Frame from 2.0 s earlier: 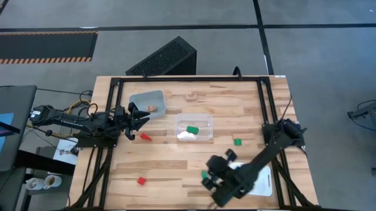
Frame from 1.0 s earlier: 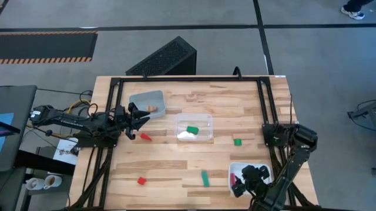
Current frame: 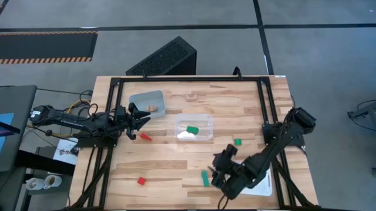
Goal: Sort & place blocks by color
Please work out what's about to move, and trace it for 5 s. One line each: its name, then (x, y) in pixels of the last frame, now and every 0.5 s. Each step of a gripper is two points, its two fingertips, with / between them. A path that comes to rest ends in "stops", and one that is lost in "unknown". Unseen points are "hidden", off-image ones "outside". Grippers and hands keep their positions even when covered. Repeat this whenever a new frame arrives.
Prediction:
plain wooden block: (240, 135) hidden hidden hidden hidden hidden hidden hidden hidden hidden (218, 119)
robot's right gripper: (208, 165)/(214, 153) (221, 145)/(228, 134) (232, 141)/(239, 133) (245, 142)/(250, 132) (250, 140)/(252, 132) (246, 137)/(248, 130) (239, 135)/(242, 128) (236, 135)/(240, 127) (232, 136)/(234, 128) (230, 136)/(232, 129) (220, 124)/(222, 121)

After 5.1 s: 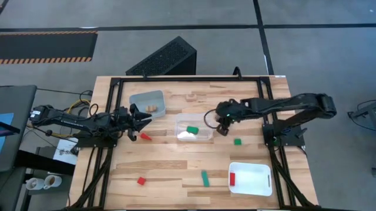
plain wooden block: (218, 119) (197, 116) (178, 117) (171, 121) (170, 123) (170, 124) (159, 114) (153, 108) (155, 106) (158, 104) (158, 104)
robot's left gripper: (152, 116)/(152, 120) (154, 120)/(153, 126) (164, 120)/(163, 131) (173, 123)/(173, 134) (179, 124)/(180, 134) (178, 127)/(179, 131) (154, 107)/(156, 109) (147, 103)/(149, 105) (147, 103)/(151, 107) (153, 121)/(154, 126) (150, 139)/(149, 144)
robot's right gripper: (216, 120)/(218, 117) (192, 112)/(193, 109) (176, 118)/(176, 114) (169, 124)/(170, 120) (168, 125)/(168, 121) (169, 130)/(170, 121) (177, 136)/(179, 125) (178, 140)/(181, 128) (179, 139)/(181, 127) (181, 143)/(183, 131) (189, 158)/(190, 145)

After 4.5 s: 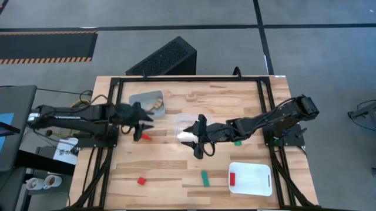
red triangular block: (145, 137) hidden hidden hidden hidden hidden (162, 137) (161, 137) (164, 135) stops
robot's left gripper: (153, 121)/(154, 126) (150, 139)/(149, 144) (147, 137)/(147, 143) (145, 129)/(146, 135) (143, 129)/(143, 134) (153, 127)/(153, 128) (167, 136)/(167, 137) (165, 138)/(165, 139) (169, 134)/(169, 136) stops
robot's right gripper: (181, 143)/(183, 131) (189, 158)/(190, 145) (189, 158)/(191, 145) (188, 157)/(190, 144) (189, 158)/(191, 145) (189, 156)/(191, 144) (181, 145)/(185, 133) (167, 149)/(168, 137) (168, 143)/(172, 130) stops

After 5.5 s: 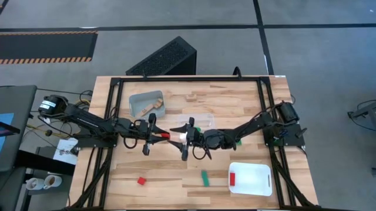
red triangular block: (165, 135) (166, 135) (166, 135) (168, 135) (176, 138) (211, 155) (241, 176) hidden (240, 183) stops
robot's right gripper: (167, 141)/(170, 130) (167, 138)/(169, 129) (166, 137)/(168, 128) (167, 134)/(167, 133) (172, 135)/(172, 134) (212, 155)/(212, 155) (239, 176)/(240, 174) (238, 178)/(240, 171) (233, 139)/(240, 133) (234, 137)/(242, 131) (238, 144)/(242, 134)

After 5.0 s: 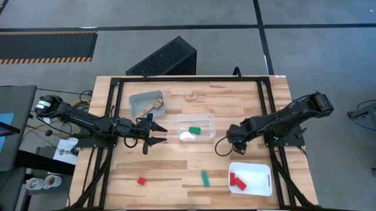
small green block: hidden (237, 142) hidden (209, 123) (199, 122) stops
wooden arch block: (191, 98) (191, 98) (191, 98) (191, 98) (191, 98) (191, 98) (191, 98) (191, 98) (191, 98) (188, 94) (173, 91)
robot's left gripper: (168, 131)/(167, 139) (168, 131)/(167, 139) (168, 131)/(167, 139) (168, 131)/(167, 138) (167, 129)/(167, 136) (168, 108)/(169, 115) (179, 88)/(180, 95) (187, 90)/(187, 99) (189, 95)/(188, 102) (187, 93)/(186, 96) (171, 89)/(171, 93)
robot's right gripper: (238, 144)/(242, 134) (239, 146)/(241, 136) (232, 138)/(233, 135) (206, 123)/(207, 119) (199, 122)/(201, 113) (199, 101)/(202, 94) (201, 109)/(203, 104) (211, 119)/(213, 113) stops

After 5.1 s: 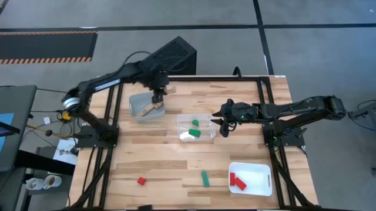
wooden arch block: (170, 90) (159, 101) (151, 110) stops
red cube: (142, 181) (142, 181) (142, 181) (142, 181) (142, 181) hidden (167, 152) (190, 139) (200, 138) (207, 141) (216, 145)
robot's left gripper: (166, 90)/(166, 93) (148, 102)/(150, 105) (144, 106)/(148, 115) (141, 154)/(140, 161) (144, 179)/(142, 186) (144, 179)/(143, 183) (170, 144)/(170, 149) (193, 137)/(193, 142) (204, 134)/(204, 139) (204, 135)/(204, 141) (199, 140)/(196, 155)
robot's right gripper: (210, 120)/(212, 115) (209, 122)/(211, 116) (209, 125)/(211, 120) (209, 126)/(211, 120) (208, 130)/(209, 124) (208, 130)/(208, 125) (206, 132)/(206, 126) (209, 137)/(209, 129) (200, 142)/(199, 134) (198, 142)/(197, 138) (228, 154)/(229, 150)

